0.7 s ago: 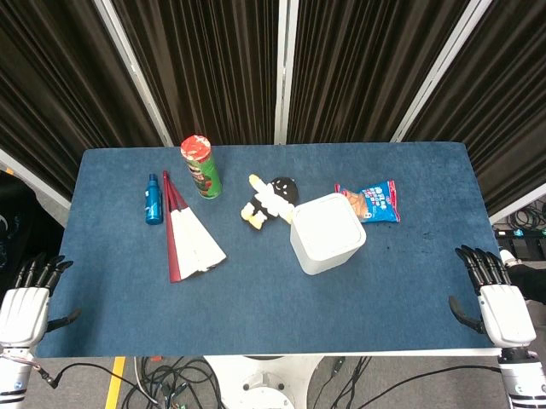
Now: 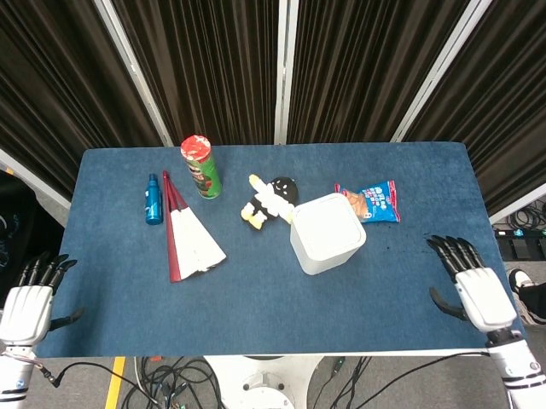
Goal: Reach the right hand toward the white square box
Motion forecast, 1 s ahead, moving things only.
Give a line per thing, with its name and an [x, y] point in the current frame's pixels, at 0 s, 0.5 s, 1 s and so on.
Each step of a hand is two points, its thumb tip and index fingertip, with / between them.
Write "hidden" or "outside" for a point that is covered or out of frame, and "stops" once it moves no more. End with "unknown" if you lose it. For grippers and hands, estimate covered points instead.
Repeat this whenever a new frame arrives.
right robot hand: [431, 289]/[428, 240] [371, 272]/[354, 238] [349, 266]/[331, 239]

